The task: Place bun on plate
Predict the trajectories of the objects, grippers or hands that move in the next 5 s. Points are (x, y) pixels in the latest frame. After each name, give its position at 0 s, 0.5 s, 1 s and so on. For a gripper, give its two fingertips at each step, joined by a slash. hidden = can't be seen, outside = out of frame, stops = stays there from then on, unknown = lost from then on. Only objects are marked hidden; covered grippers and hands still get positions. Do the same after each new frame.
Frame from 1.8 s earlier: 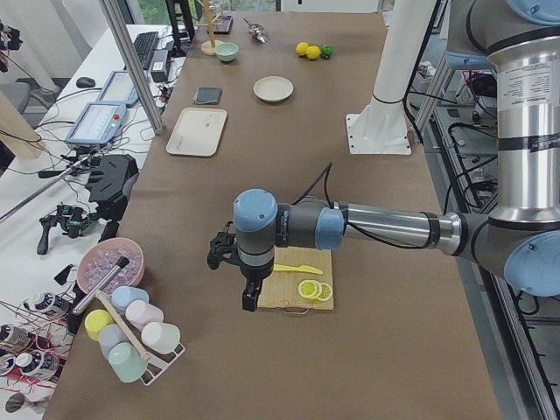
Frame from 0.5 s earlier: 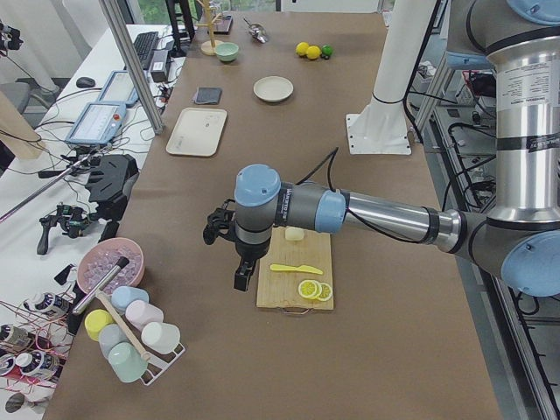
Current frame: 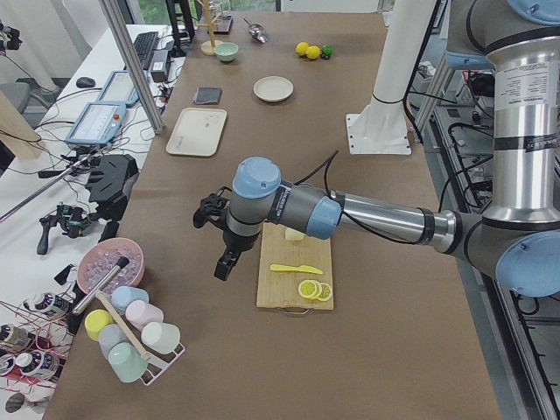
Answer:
cream round plate: (273, 88) (273, 88) (273, 88) (273, 88) (273, 88) (273, 88) (273, 88) (274, 89) (275, 90) (273, 98) (270, 107)
robot's left gripper: (217, 275)/(235, 249) (217, 259)/(235, 234) (222, 246)/(241, 221) stops
robot's right gripper: (292, 1)/outside (287, 2)/outside (278, 18)/(280, 13) (275, 47)/(279, 41) (278, 72)/(282, 67) (279, 77)/(282, 72) (280, 81)/(283, 76) (281, 83)/(284, 79) (282, 82)/(283, 81) (279, 79)/(279, 79) (276, 93)/(276, 93)

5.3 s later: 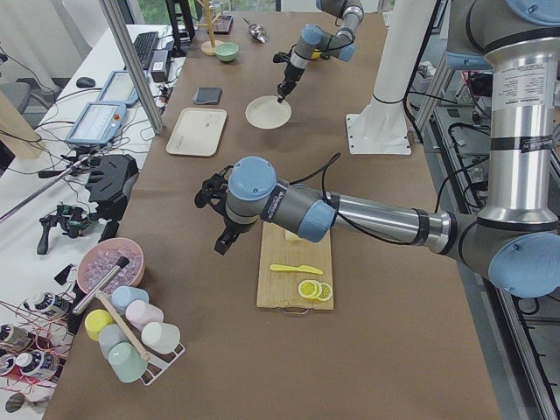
cream round plate: (268, 112) (269, 121) (270, 130) (271, 139) stops
robot's left gripper: (225, 247)/(244, 222) (225, 247)/(244, 222) (224, 247)/(243, 221) (231, 234)/(247, 208) (252, 222)/(261, 196) (269, 232)/(277, 209) (285, 241)/(291, 220) (288, 243)/(292, 226) (288, 238)/(290, 231) (287, 214)/(288, 212) (274, 170)/(274, 168)
robot's right gripper: (282, 106)/(282, 106) (284, 122)/(285, 122) (282, 125)/(284, 124) (272, 103)/(281, 98) (262, 67)/(270, 60) (263, 38)/(266, 30) (269, 24)/(270, 17) stops

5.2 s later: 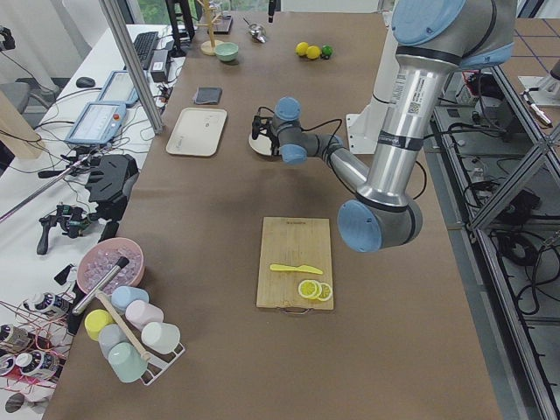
robot's left gripper: (273, 153)/(273, 151) (272, 137)/(272, 135) (268, 140)/(269, 131) (265, 139)/(267, 122) (244, 145)/(251, 129) (219, 211)/(233, 192) (236, 281)/(248, 254) (266, 312)/(275, 280) (272, 314)/(278, 281) (269, 323)/(276, 289) (265, 326)/(273, 293)
robot's right gripper: (272, 23)/(274, 15) (276, 24)/(277, 17) (280, 14)/(281, 8) (288, 1)/outside outside (300, 0)/outside (301, 3)/outside stops

